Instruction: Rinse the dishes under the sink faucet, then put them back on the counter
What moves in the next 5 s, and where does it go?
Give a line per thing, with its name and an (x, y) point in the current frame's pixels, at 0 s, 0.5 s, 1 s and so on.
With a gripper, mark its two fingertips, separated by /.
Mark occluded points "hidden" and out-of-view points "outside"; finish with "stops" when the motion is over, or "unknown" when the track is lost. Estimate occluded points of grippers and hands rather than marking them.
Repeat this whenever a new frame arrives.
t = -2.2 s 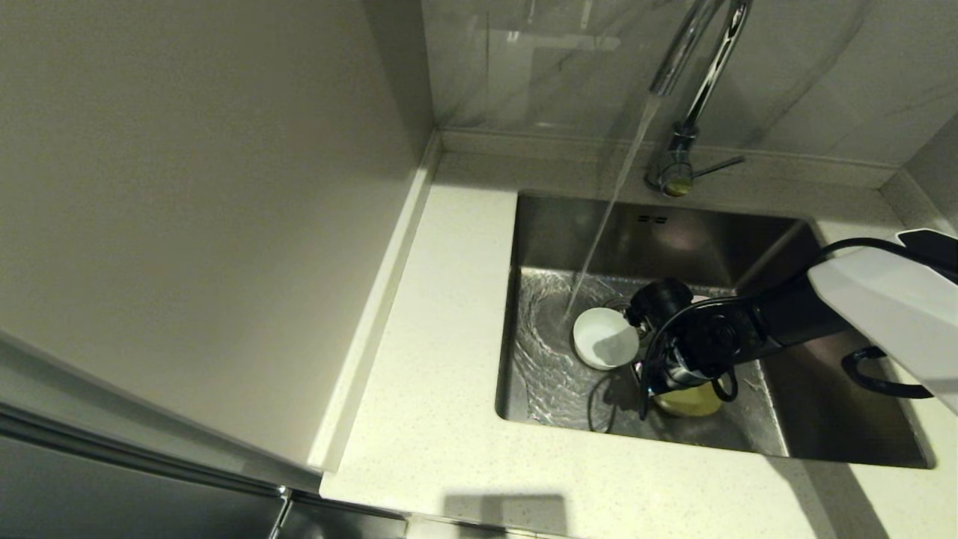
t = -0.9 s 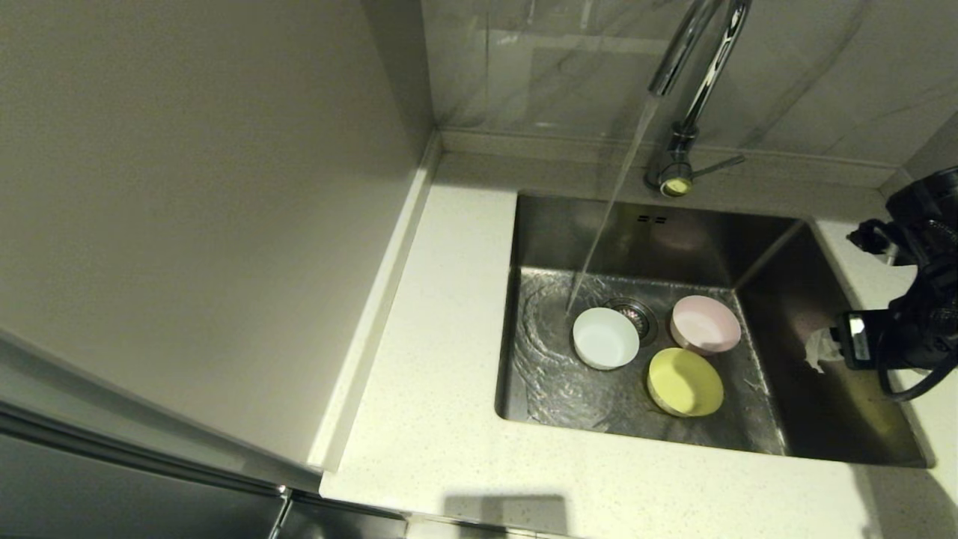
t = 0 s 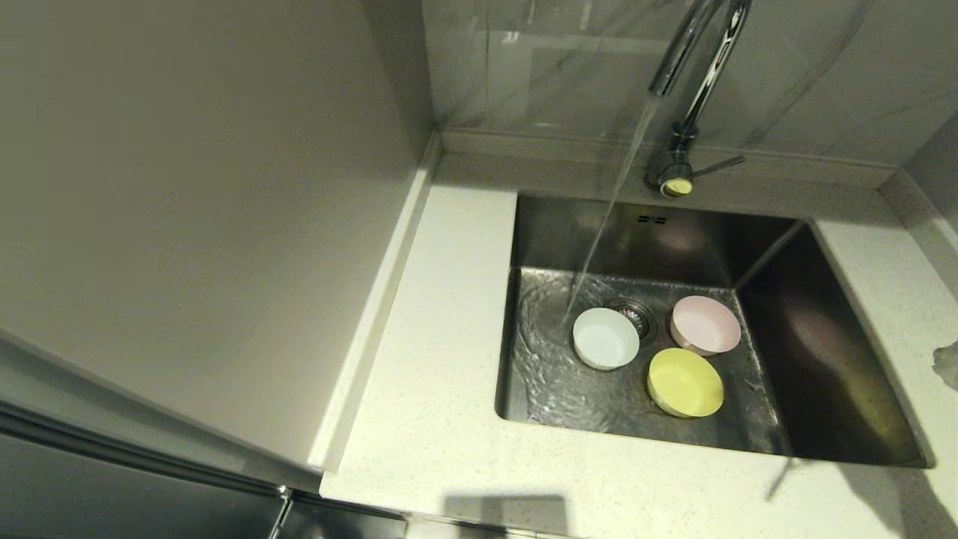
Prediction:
robot's right gripper: (945, 361)/(948, 362) outside outside outside outside outside outside outside outside outside (842, 330)/(844, 331)

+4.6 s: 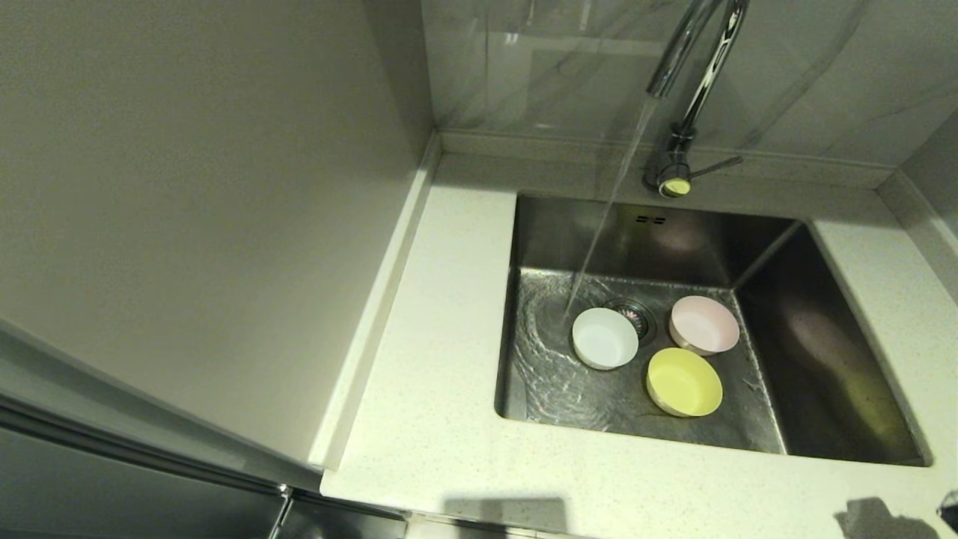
robot's right gripper: outside (829, 273)/(831, 273) (798, 123)/(799, 123) (764, 107)/(765, 107) (746, 118)/(747, 119) (742, 119)/(743, 119) (743, 125)/(744, 125) (749, 152)/(750, 152) (753, 158)/(754, 158) (749, 163)/(750, 164) (744, 162)/(745, 162)

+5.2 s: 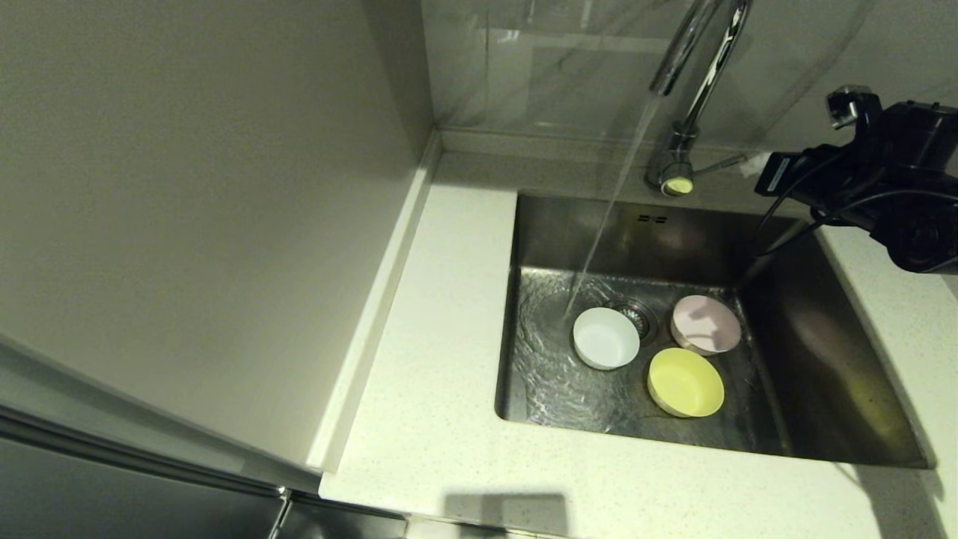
chrome faucet handle: (716, 168) (709, 162) (699, 160) (695, 159) (695, 159) (695, 159) (695, 159) (695, 159) (696, 152) stops
robot's right gripper: (742, 162)/(743, 162) (722, 153)/(723, 153) (704, 150)/(705, 150) (707, 166)/(708, 166) (716, 185)/(717, 185) (711, 179)/(712, 179) (698, 174)/(699, 174) (694, 166)/(695, 166) (687, 157)/(689, 157) (681, 168)/(682, 168) (695, 239)/(696, 240)

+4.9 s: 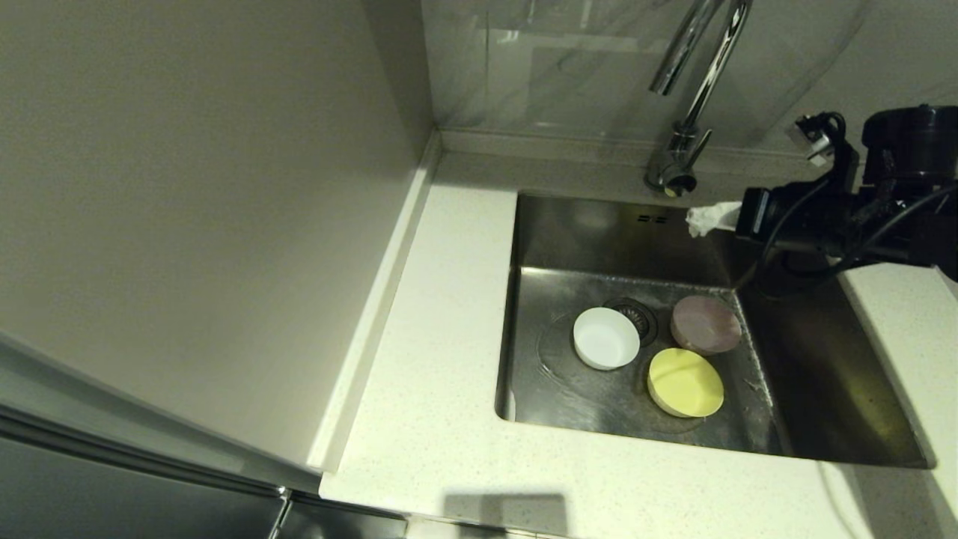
robot's right gripper: (691, 218)/(692, 219) (756, 396)/(758, 395) (793, 399)/(794, 399) (801, 394)/(803, 393) (744, 374)/(777, 350) (682, 345)/(724, 317) (654, 326)/(698, 303) (636, 325)/(679, 303) (615, 327)/(656, 304) (610, 330)/(650, 308) (607, 334)/(645, 312)

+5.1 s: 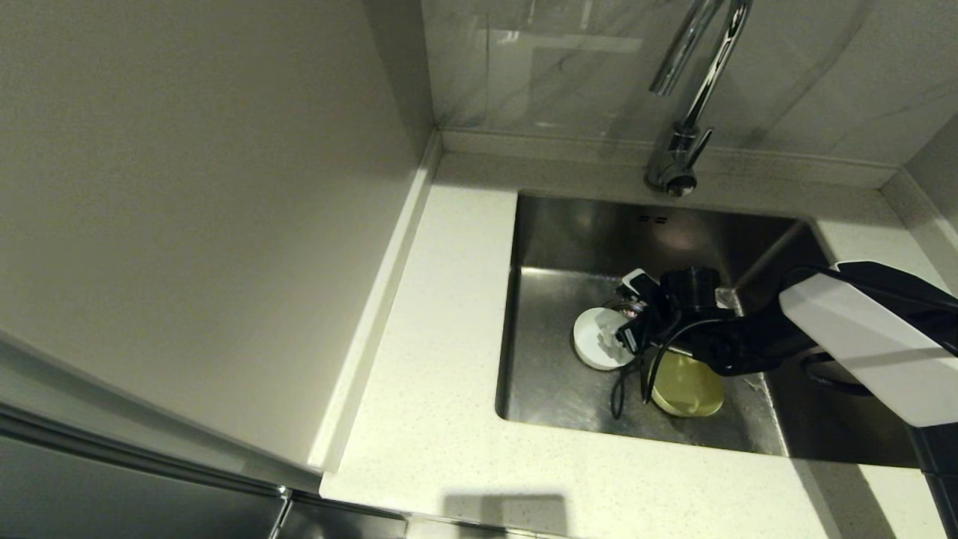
white bowl: (605, 338) (605, 338) (605, 338) (607, 334) (612, 337) (635, 347) (670, 358) (723, 340) (785, 271) (827, 201) (829, 168)
robot's right gripper: (607, 334)/(645, 312) (606, 340)/(644, 318) (615, 337)/(638, 324) (626, 330)/(627, 330) (632, 330)/(633, 330) (655, 331)/(657, 331) (685, 335)/(686, 334) (754, 325)/(756, 324) (826, 232)/(829, 231) (868, 176)/(872, 175) (865, 144)/(868, 143)

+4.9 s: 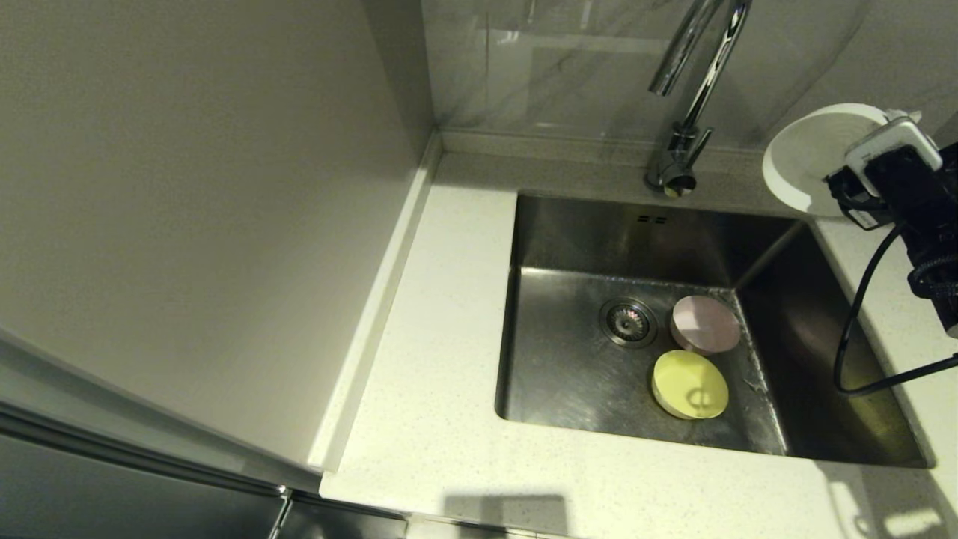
white bowl: (831, 160) (814, 216) (837, 231) (862, 242) (876, 243) (880, 236) stops
robot's right gripper: (871, 130)/(875, 128) (856, 191)/(859, 190) (929, 149)/(932, 148) (943, 253)/(946, 253) (920, 220)/(922, 220) (934, 223)/(937, 224) (932, 231)/(934, 232) (916, 225)/outside (884, 219)/(956, 233) (892, 378)/outside (862, 381)/(951, 378)

